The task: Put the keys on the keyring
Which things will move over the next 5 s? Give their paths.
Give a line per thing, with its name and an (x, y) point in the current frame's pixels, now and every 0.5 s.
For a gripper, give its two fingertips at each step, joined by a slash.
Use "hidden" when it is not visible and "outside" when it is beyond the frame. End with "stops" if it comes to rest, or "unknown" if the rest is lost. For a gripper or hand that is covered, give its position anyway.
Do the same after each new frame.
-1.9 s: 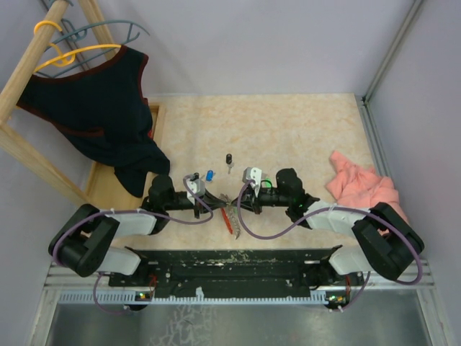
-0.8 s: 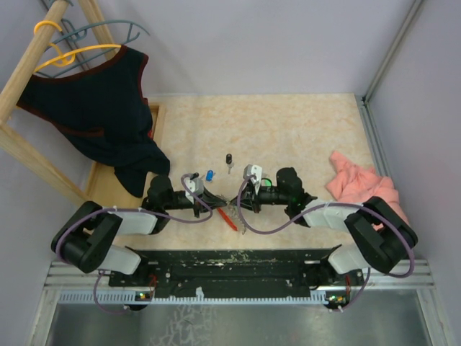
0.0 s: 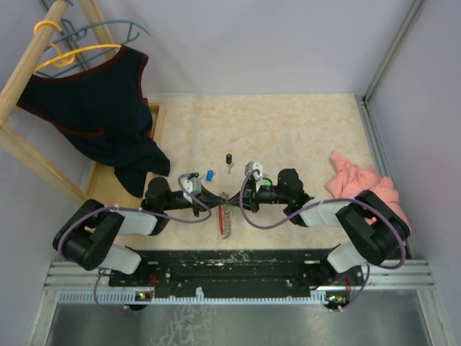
key with green tag: (232, 206) (232, 202) (241, 202) (252, 207) (258, 212) (256, 208) stops
robot's right gripper: (227, 202)/(227, 202) (224, 196)/(224, 196) (226, 195)/(226, 195) (248, 203)/(249, 202) (257, 203)/(257, 202) (248, 195)/(249, 195) (245, 195)/(250, 192) (253, 199)/(259, 196) (251, 200)/(254, 198) (252, 200)/(252, 199) (248, 197)/(248, 196)

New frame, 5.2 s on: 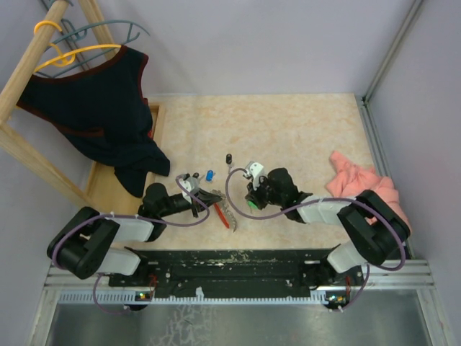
key with green tag: (251, 205) (247, 200) (241, 199) (240, 200) (239, 200) (237, 202) (234, 201) (239, 199) (242, 203) (236, 203) (233, 204)
robot's right gripper: (245, 196)/(246, 196) (242, 193)/(242, 192) (240, 194)/(241, 193) (239, 196)/(241, 193) (233, 192)/(235, 186) (227, 200)/(229, 193) (225, 200)/(227, 193) (223, 188)/(226, 182) (234, 204)/(236, 195) (230, 205)/(231, 197) (228, 206)/(228, 203)

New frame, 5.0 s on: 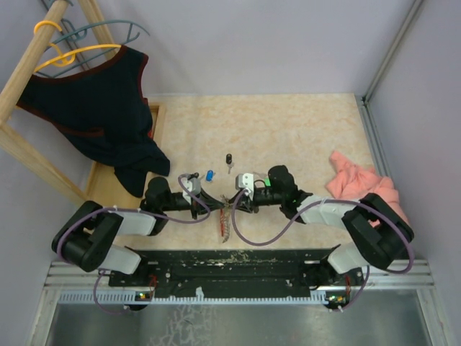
large keyring with red handle: (225, 218) (227, 221) (227, 222) (224, 215) (221, 214) (223, 215) (227, 215) (227, 215) (230, 214) (235, 214) (233, 207)
robot's right gripper: (228, 206)/(228, 202) (225, 204)/(225, 203) (225, 200)/(225, 200) (232, 195)/(234, 191) (230, 204)/(230, 201) (228, 209)/(228, 207) (227, 209)/(228, 205) (225, 206)/(225, 205) (229, 203)/(229, 203) (230, 200)/(231, 200) (227, 193)/(227, 193)

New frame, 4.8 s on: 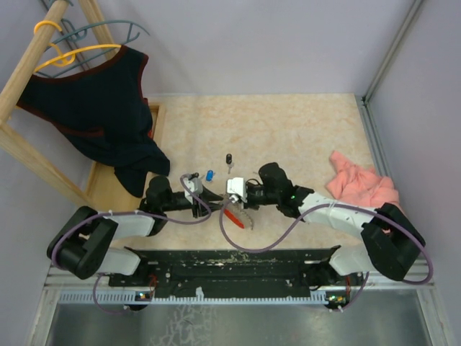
large keyring with red handle: (237, 214) (232, 211) (231, 213) (230, 214) (228, 214) (226, 215) (225, 215) (230, 214) (224, 211) (221, 209) (220, 209)
robot's right gripper: (231, 200)/(231, 200) (230, 196)/(230, 196) (229, 197)/(229, 197) (227, 198)/(228, 197) (227, 198)/(227, 198) (230, 193)/(232, 187) (229, 198)/(232, 191) (232, 196)/(234, 193) (236, 191)/(239, 187) (241, 199)/(245, 195) (239, 197)/(242, 194)

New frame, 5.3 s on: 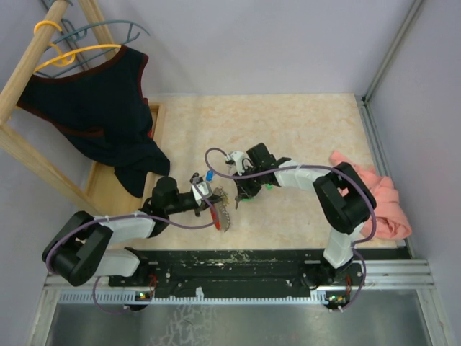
key with green tag: (243, 200) (244, 203) (244, 203) (240, 201) (238, 206) (237, 206) (239, 203) (242, 194) (239, 196) (234, 202) (231, 203)
robot's right gripper: (238, 198)/(240, 195) (240, 199)/(240, 199) (239, 196)/(240, 196) (240, 191)/(240, 191) (246, 203)/(246, 203) (244, 204)/(246, 203) (246, 203)/(246, 202) (245, 190)/(245, 190) (238, 193)/(238, 193) (234, 201)/(234, 200) (230, 198)/(230, 197)

